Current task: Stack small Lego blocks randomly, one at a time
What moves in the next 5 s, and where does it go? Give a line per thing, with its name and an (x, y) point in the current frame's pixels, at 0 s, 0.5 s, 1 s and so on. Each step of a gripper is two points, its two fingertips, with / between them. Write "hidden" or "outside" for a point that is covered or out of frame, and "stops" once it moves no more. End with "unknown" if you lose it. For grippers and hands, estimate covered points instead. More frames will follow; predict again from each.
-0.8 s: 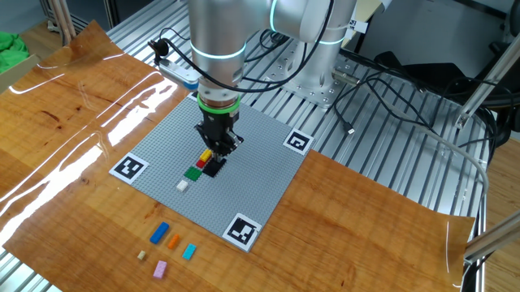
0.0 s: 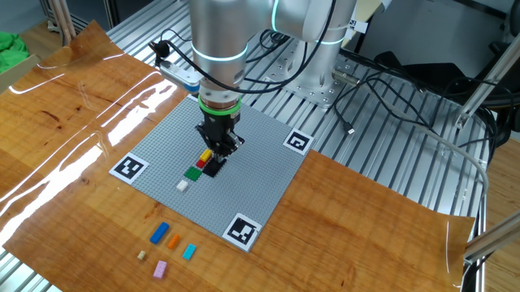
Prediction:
gripper: (220, 158)/(220, 158) (219, 159)/(219, 159) (217, 161)/(217, 161) (217, 163)/(217, 163) (218, 161)/(218, 161) (216, 166)/(216, 166) (216, 168)/(216, 168) (216, 165)/(216, 165) (213, 170)/(213, 170) (213, 169)/(213, 169) (213, 162)/(213, 162)

